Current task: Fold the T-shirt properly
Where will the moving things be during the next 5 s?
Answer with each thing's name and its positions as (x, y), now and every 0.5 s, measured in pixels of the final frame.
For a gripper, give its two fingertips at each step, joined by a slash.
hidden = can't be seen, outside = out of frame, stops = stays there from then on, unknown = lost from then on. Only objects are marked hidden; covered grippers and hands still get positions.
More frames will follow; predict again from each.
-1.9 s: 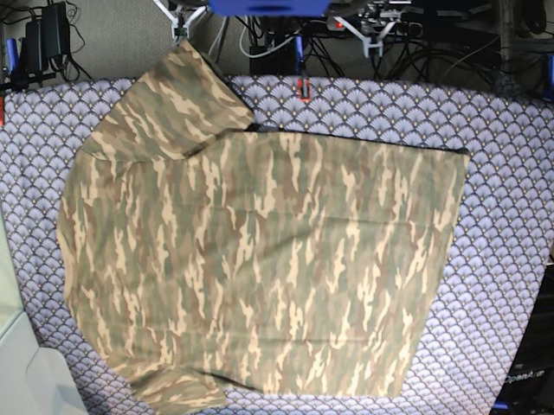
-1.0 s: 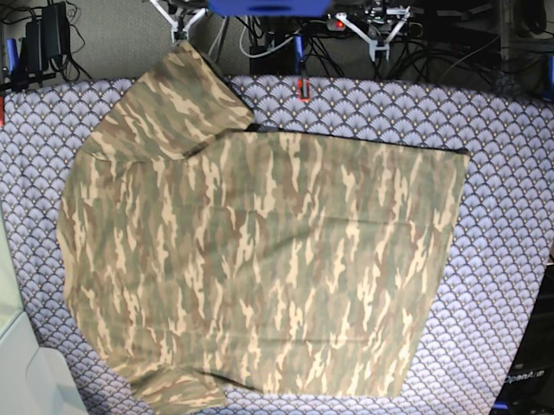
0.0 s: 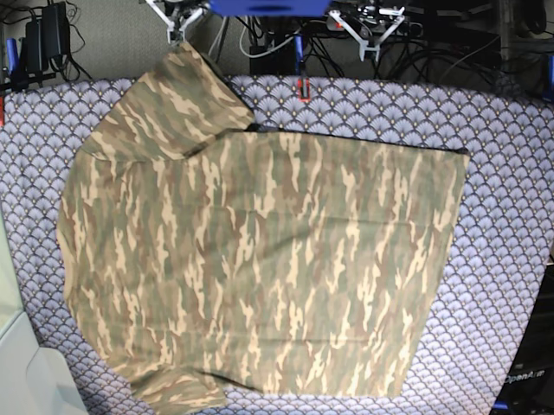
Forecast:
robot's left gripper: (354, 26)/(353, 26) (357, 32)/(356, 31) (371, 32)/(370, 32) (375, 46)/(374, 46) (409, 81)/(408, 81) (431, 101)/(429, 101) (436, 105)/(417, 106) (449, 141)/(430, 140) (446, 142)/(428, 142) (445, 135)/(427, 136) (446, 136)/(428, 137)
robot's right gripper: (193, 13)/(192, 13) (187, 12)/(186, 12) (182, 22)/(181, 22) (164, 34)/(163, 34) (153, 71)/(151, 71) (154, 86)/(149, 86) (161, 85)/(146, 88) (147, 117)/(132, 119) (119, 115)/(106, 115) (126, 107)/(113, 108) (138, 100)/(125, 101)

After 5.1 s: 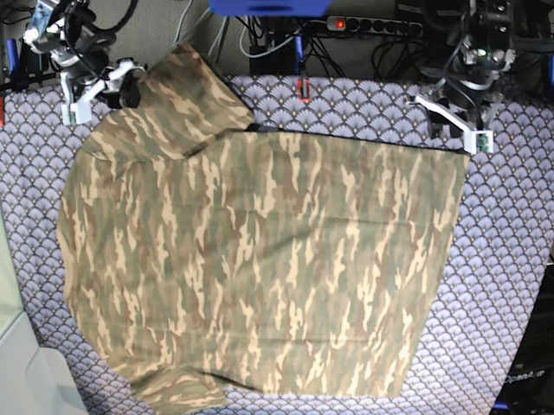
camouflage T-shirt: (243, 248) (243, 248) (243, 248) (243, 248) (243, 248) (243, 248) (243, 248) (243, 248) (244, 246) (246, 240) (250, 231)
robot's left gripper: (446, 136)/(428, 137) (463, 139)/(446, 140) (482, 139)/(466, 142) (480, 158)/(464, 162) (478, 157)/(464, 163) (462, 164)/(437, 170) (471, 154)/(448, 163) (467, 161)/(447, 170) (447, 166)/(446, 167) (449, 147)/(448, 148) (462, 138)/(461, 139)
robot's right gripper: (139, 100)/(126, 101) (146, 98)/(134, 99) (141, 97)/(140, 97) (142, 98)/(141, 98) (141, 98)/(140, 98) (145, 99)/(143, 100) (145, 99)/(143, 100) (145, 100)/(144, 100) (142, 100)/(140, 101) (130, 93)/(129, 93) (133, 81)/(131, 81)

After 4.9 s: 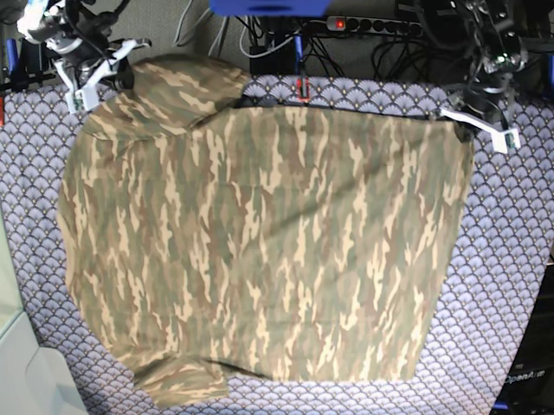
camouflage T-shirt: (249, 233) (252, 225) (255, 218) (253, 224) (246, 242) (248, 254) (250, 262) stops
robot's left gripper: (461, 138)/(460, 139) (474, 134)/(472, 135) (477, 124)/(476, 125) (466, 154)/(464, 155) (474, 175)/(472, 175) (481, 196)/(480, 196) (460, 215)/(458, 215) (461, 238)/(459, 238) (460, 238)/(458, 239) (459, 236)/(458, 237) (459, 234)/(457, 234)
robot's right gripper: (130, 85)/(129, 85) (129, 72)/(127, 73) (115, 74)/(113, 74) (105, 109)/(104, 110) (93, 166)/(91, 167) (94, 194)/(93, 194) (94, 224)/(93, 225) (87, 247)/(86, 248) (100, 243)/(98, 243) (110, 224)/(96, 229) (130, 215)/(116, 220)

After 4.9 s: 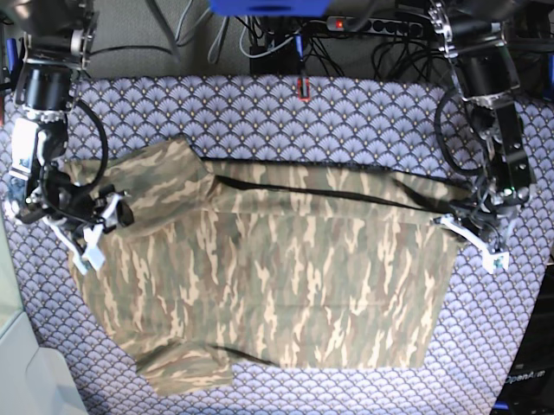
robot's left gripper: (459, 236)/(457, 236) (459, 231)/(457, 231) (459, 230)/(457, 231) (458, 231)/(457, 231) (458, 230)/(456, 231) (458, 230)/(456, 231) (457, 225)/(456, 225) (458, 225)/(456, 225) (458, 225)/(456, 225) (457, 220)/(455, 220) (457, 220)/(455, 220)
robot's right gripper: (131, 220)/(116, 225) (129, 214)/(115, 219) (141, 217)/(127, 222) (136, 219)/(135, 219) (124, 250)/(123, 251) (129, 241)/(117, 246) (132, 228)/(117, 232) (126, 222)/(125, 222) (124, 235)/(123, 236) (135, 224)/(116, 231) (139, 226)/(121, 230)

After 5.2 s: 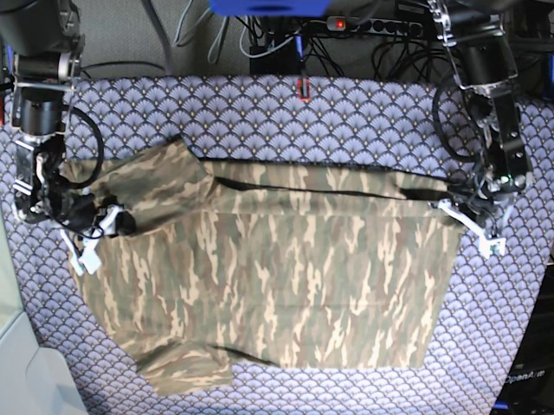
camouflage T-shirt: (252, 261) (252, 263) (254, 271) stops
robot's left gripper: (457, 220)/(455, 220) (457, 223)/(455, 223) (460, 249)/(458, 249) (456, 252)/(454, 252) (473, 247)/(443, 253) (475, 208)/(444, 211) (473, 212)/(443, 216) (428, 234)/(422, 234) (424, 263)/(422, 264) (473, 232)/(471, 232) (482, 212)/(461, 219)
robot's right gripper: (135, 225)/(124, 227) (127, 231)/(126, 231) (122, 271)/(120, 272) (130, 277)/(129, 278) (115, 275)/(97, 278) (71, 208)/(53, 210) (70, 186)/(52, 187) (70, 186)/(52, 187) (70, 186)/(51, 187) (75, 183)/(57, 184) (77, 181)/(59, 183)

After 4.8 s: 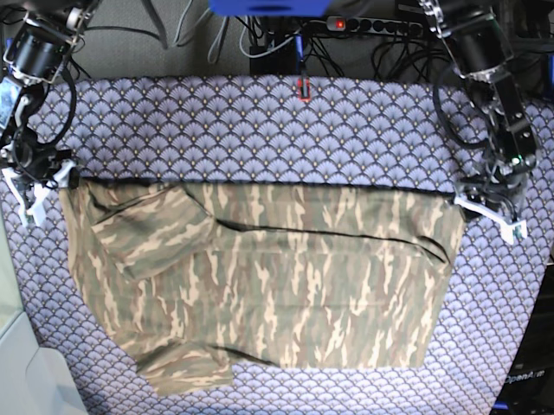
camouflage T-shirt: (254, 275) (254, 275) (254, 275) (254, 275) (254, 275) (254, 275) (254, 275) (254, 275) (254, 275) (254, 274) (253, 261)
robot's left gripper: (483, 213)/(462, 219) (473, 203)/(453, 210) (474, 205)/(454, 213) (463, 210)/(461, 211) (463, 210)/(461, 211) (463, 209)/(461, 210) (463, 209)/(461, 210) (463, 209)/(461, 210) (463, 210)/(461, 211) (463, 209)/(461, 210) (465, 192)/(463, 193)
robot's right gripper: (77, 183)/(59, 185) (77, 178)/(59, 179) (77, 178)/(59, 180) (65, 186)/(46, 187) (43, 182)/(24, 181) (68, 174)/(44, 171) (73, 194)/(49, 192) (80, 197)/(56, 195) (90, 186)/(66, 184) (85, 185)/(82, 185) (74, 169)/(71, 169)

